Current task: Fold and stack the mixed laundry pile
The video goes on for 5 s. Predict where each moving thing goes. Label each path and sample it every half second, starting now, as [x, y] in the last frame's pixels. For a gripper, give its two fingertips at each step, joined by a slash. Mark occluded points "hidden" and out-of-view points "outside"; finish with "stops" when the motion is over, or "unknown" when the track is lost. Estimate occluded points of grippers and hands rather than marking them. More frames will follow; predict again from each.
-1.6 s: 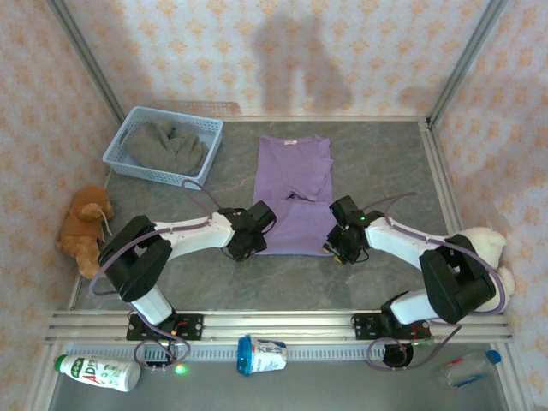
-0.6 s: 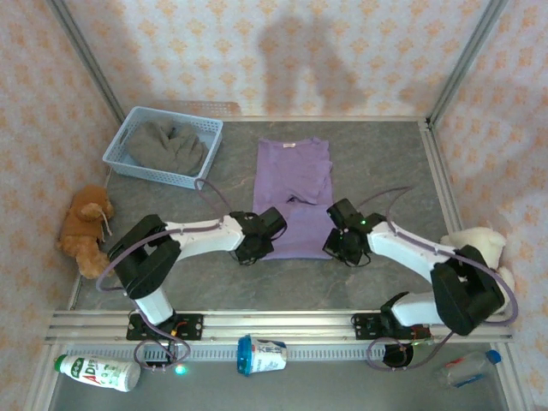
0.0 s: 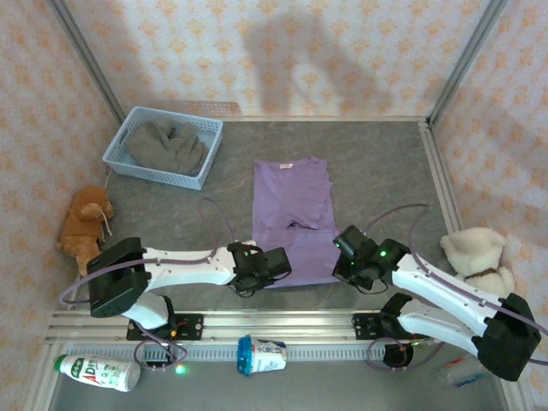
purple shirt: [295, 223] [292, 208] [290, 193] [290, 187] [289, 184] [294, 190] [301, 194] [309, 193] [327, 189] [388, 179] [406, 176]
robot's left gripper: [257, 279]/[257, 279] [249, 237]/[250, 236] [251, 184]/[251, 184] [245, 155]/[268, 141] [254, 175]/[257, 173] [260, 202]/[260, 202] [269, 179]/[284, 176] [231, 163]/[257, 152] [206, 171]/[230, 156] [202, 154]/[226, 137] [164, 145]/[187, 128]
robot's right gripper: [343, 275]/[343, 276] [338, 234]/[338, 234] [334, 188]/[334, 188] [315, 136]/[333, 150] [312, 162]/[317, 166] [315, 181]/[319, 185] [315, 207]/[327, 216] [285, 190]/[310, 195] [301, 194]/[325, 201] [364, 176]/[386, 186] [387, 174]/[410, 184]

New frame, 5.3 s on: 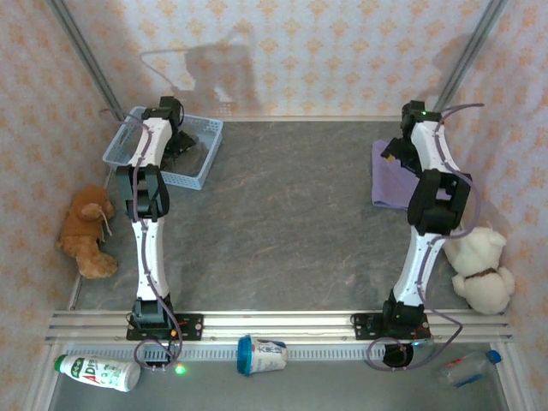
grey drawstring shorts: [166, 148] [177, 143] [204, 103] [243, 136] [289, 174] [309, 189] [310, 177] [315, 144] [311, 198] [310, 190] [309, 183]
robot's left gripper: [163, 166]/[183, 150] [178, 147]/[178, 147] [192, 77]/[192, 77] [285, 128]/[302, 122] [259, 177]/[286, 169] [264, 182]/[288, 172] [281, 154]/[281, 154] [267, 102]/[268, 102] [234, 172]/[261, 163] [238, 189]/[262, 180] [258, 190]/[258, 190]
robot's right gripper: [392, 162]/[417, 177] [388, 161]/[415, 178] [388, 151]/[414, 173] [383, 149]/[407, 171] [335, 176]/[359, 192] [317, 192]/[317, 192] [329, 170]/[330, 170] [344, 117]/[345, 117] [327, 150]/[350, 156] [311, 207]/[335, 211] [333, 203]/[333, 203]

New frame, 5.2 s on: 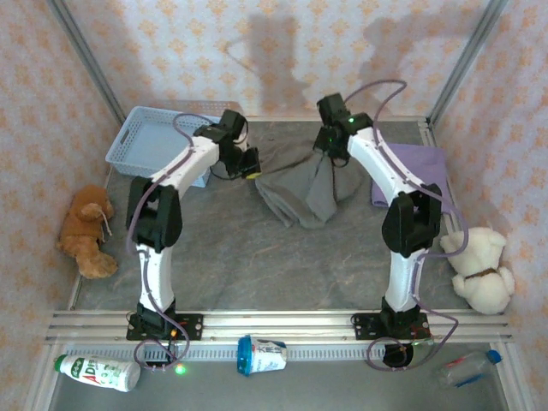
grey drawstring shorts: [308, 180] [298, 179] [290, 178] [290, 177] [288, 173] [290, 182] [292, 191] [294, 181] [298, 135] [295, 116] [297, 123]
robot's left gripper: [258, 174]/[258, 174] [269, 189]/[295, 183] [234, 189]/[254, 177] [236, 195]/[245, 190] [245, 166]/[245, 166] [238, 107]/[238, 107] [224, 213]/[248, 200] [228, 213]/[239, 206] [235, 144]/[236, 143] [221, 56]/[222, 55] [210, 47]/[210, 47]
robot's right gripper: [329, 151]/[330, 151] [318, 139]/[338, 144] [331, 201]/[351, 208] [314, 213]/[329, 219] [334, 171]/[334, 171] [361, 128]/[364, 129] [346, 205]/[364, 213] [336, 228]/[348, 235] [349, 149]/[349, 149] [375, 80]/[376, 80] [419, 82]/[419, 82]

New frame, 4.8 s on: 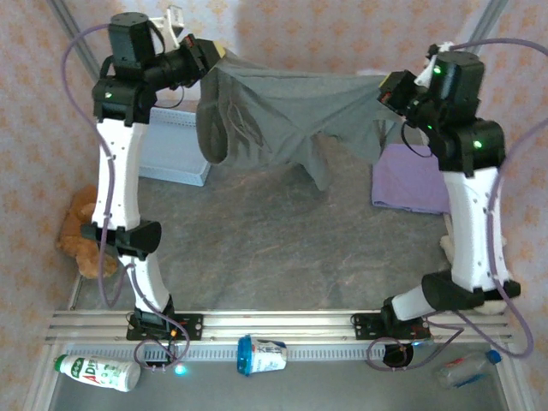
grey drawstring shorts: [289, 116] [308, 135] [295, 203] [293, 201] [290, 200] [278, 198] [271, 197] [272, 196] [272, 196] [274, 196] [280, 198]
robot's left gripper: [219, 52]/[219, 51] [210, 56]/[211, 55] [227, 131]/[248, 115] [220, 152]/[241, 138] [250, 192]/[252, 191] [221, 194]/[225, 193] [216, 194]/[231, 192] [216, 196]/[230, 193] [216, 196]/[230, 193] [217, 199]/[231, 195] [224, 210]/[238, 202]
robot's right gripper: [387, 82]/[387, 82] [438, 72]/[438, 72] [354, 104]/[370, 115] [357, 147]/[372, 157] [330, 181]/[342, 189] [316, 159]/[327, 167] [321, 175]/[336, 182] [318, 236]/[334, 242] [340, 206]/[341, 207] [317, 213]/[327, 217] [342, 225]/[351, 231]

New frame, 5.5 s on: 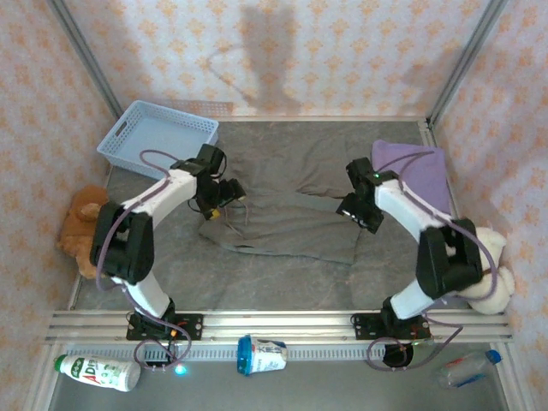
grey drawstring shorts: [285, 199] [284, 199] [283, 198] [283, 197] [284, 197] [287, 205] [291, 213] [288, 190] [287, 159] [287, 156] [282, 189]
robot's left gripper: [219, 212]/[240, 199] [193, 228]/[215, 212] [189, 240]/[210, 228] [211, 234]/[214, 233] [211, 230]/[212, 230] [212, 233]/[212, 233] [219, 246]/[219, 246] [215, 213]/[216, 213] [211, 170]/[212, 170] [214, 166]/[214, 165] [204, 217]/[204, 217]
robot's right gripper: [346, 216]/[366, 227] [340, 263]/[357, 273] [346, 259]/[346, 259] [344, 252]/[344, 253] [354, 239]/[355, 239] [347, 254]/[357, 258] [360, 264]/[361, 264] [355, 207]/[355, 207] [350, 148]/[350, 148] [347, 142]/[347, 142] [352, 212]/[353, 212]

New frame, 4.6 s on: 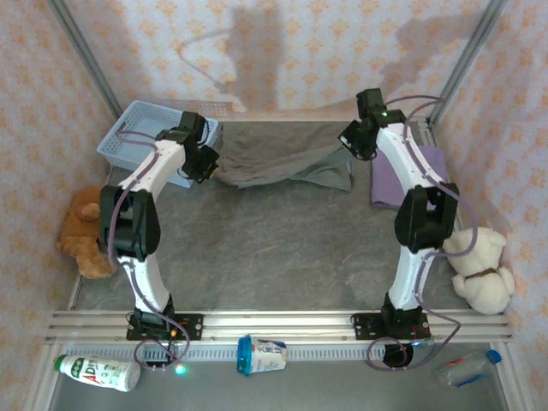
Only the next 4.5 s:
grey drawstring shorts: [287, 157] [282, 194] [279, 207] [271, 196] [267, 198] [268, 198] [274, 203] [293, 218] stops
robot's left gripper: [212, 172]/[213, 171] [203, 229]/[204, 228] [195, 234]/[196, 234] [177, 187]/[193, 169] [176, 177]/[199, 160] [218, 218]/[223, 215] [228, 241]/[231, 240] [220, 218]/[242, 206] [232, 209]/[232, 209] [205, 185]/[213, 180]
robot's right gripper: [348, 148]/[348, 148] [355, 225]/[355, 225] [362, 213]/[363, 213] [326, 135]/[340, 146] [324, 143]/[342, 153] [319, 196]/[323, 199] [338, 219]/[342, 221] [356, 232]/[361, 235] stops

